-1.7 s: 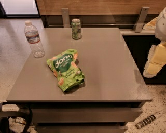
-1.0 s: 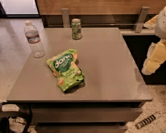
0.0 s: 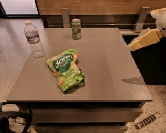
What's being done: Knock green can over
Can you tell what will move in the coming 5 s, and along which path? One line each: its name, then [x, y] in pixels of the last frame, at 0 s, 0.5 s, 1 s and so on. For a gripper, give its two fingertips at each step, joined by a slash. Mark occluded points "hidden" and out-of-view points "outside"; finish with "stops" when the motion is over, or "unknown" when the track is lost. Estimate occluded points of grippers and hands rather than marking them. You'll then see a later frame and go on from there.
robot gripper with yellow fingers: [128, 48]/[151, 12] [117, 35]/[142, 6] [109, 24]/[135, 2] [105, 23]/[130, 1] [98, 21]/[122, 0] [90, 21]/[111, 0] [84, 23]/[103, 5] [80, 26]/[98, 10] [77, 29]/[94, 15] [75, 29]/[88, 17] [74, 28]/[82, 20]

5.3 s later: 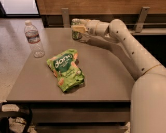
green soda can: [77, 29] [76, 29] [75, 29] [76, 28] [80, 26] [83, 22] [85, 20] [83, 25] [81, 28] [80, 33] [78, 35]
robot gripper with yellow fingers: [72, 28]/[78, 21] [72, 27]/[77, 21] [71, 27]/[76, 21] [72, 27]/[77, 20] [75, 24]/[79, 18] [77, 21]/[81, 15] [79, 19]/[82, 14] [76, 25]/[79, 19] [74, 29]/[77, 23] [73, 35]/[75, 28] [71, 38]/[74, 31]

